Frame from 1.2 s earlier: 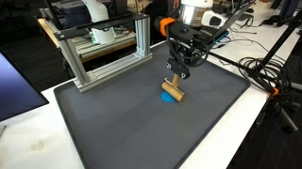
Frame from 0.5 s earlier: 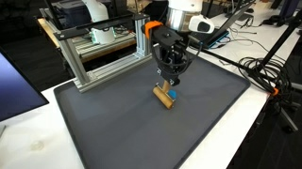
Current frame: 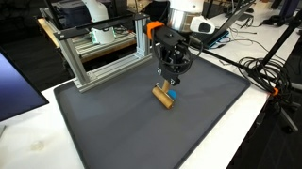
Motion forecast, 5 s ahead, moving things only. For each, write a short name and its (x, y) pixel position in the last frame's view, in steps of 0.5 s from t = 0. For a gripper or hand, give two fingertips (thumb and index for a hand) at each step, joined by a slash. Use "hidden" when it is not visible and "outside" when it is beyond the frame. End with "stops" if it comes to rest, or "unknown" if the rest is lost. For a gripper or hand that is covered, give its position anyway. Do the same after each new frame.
wooden dough roller: (164, 93) (169, 87) (174, 81) (179, 71) (171, 57) (157, 50) (142, 44) (133, 37) (134, 36) (132, 36) (131, 36)
human hand: outside outside outside outside (178, 12)/(179, 15) (180, 14)/(181, 17) (182, 15)/(182, 19) stops
gripper: (173, 79)/(166, 73) (183, 70)/(176, 65) (187, 68)/(179, 63) (184, 58)/(177, 53) (175, 33)/(170, 28) (156, 27)/(156, 23) (138, 22)/(143, 19) (126, 13)/(133, 10) (127, 15)/(134, 13) (125, 17)/(132, 14) (124, 18)/(131, 15)

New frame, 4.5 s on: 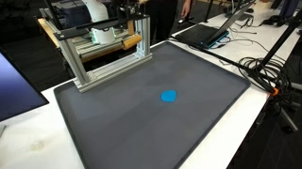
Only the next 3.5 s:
gripper: (125, 17)/(132, 14) (123, 18)/(130, 15) (122, 16)/(130, 14) (122, 16)/(131, 13) (119, 11)/(135, 8) (116, 2)/(132, 2) outside outside

